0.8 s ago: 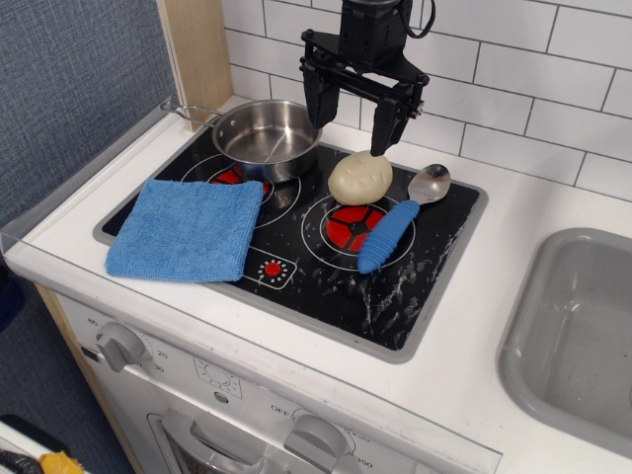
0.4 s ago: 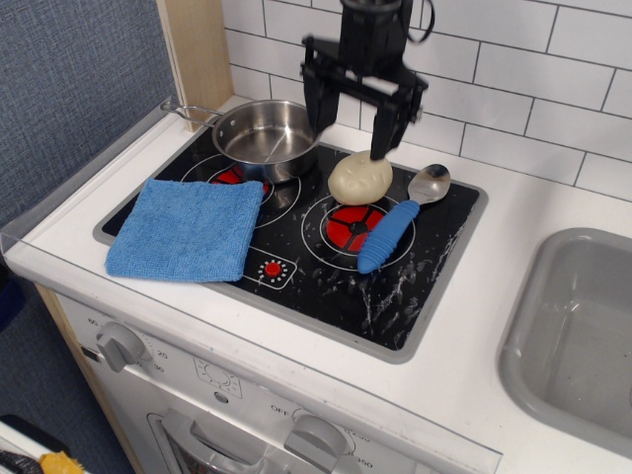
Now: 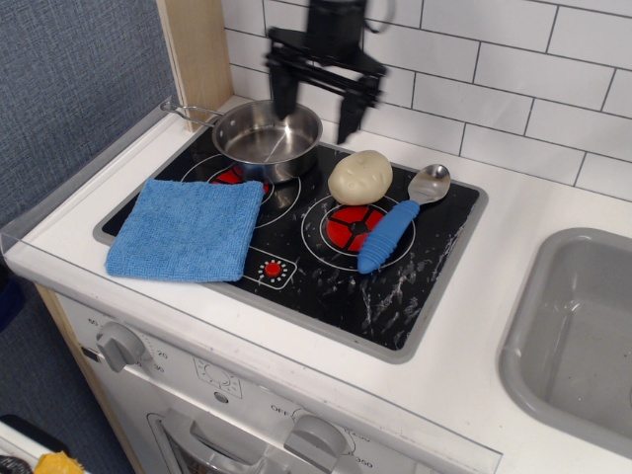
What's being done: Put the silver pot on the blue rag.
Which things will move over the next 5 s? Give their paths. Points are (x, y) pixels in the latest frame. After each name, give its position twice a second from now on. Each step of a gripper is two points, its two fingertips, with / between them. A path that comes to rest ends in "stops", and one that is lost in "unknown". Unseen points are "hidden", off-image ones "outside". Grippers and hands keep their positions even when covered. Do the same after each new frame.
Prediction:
silver pot: (267, 141) (264, 145) (263, 147) (262, 143) (253, 123) (245, 104) (220, 138) (185, 180) (160, 205) (175, 209) (192, 211)
black robot gripper: (282, 118)/(342, 143) (271, 127)/(327, 147) (273, 137)/(324, 155) (289, 146)/(330, 161) (289, 129)/(314, 139) (288, 112)/(298, 116) (264, 152)/(272, 156) (226, 197)/(236, 203) (199, 223)/(210, 230) (214, 230)/(225, 237) (229, 234)/(241, 241)

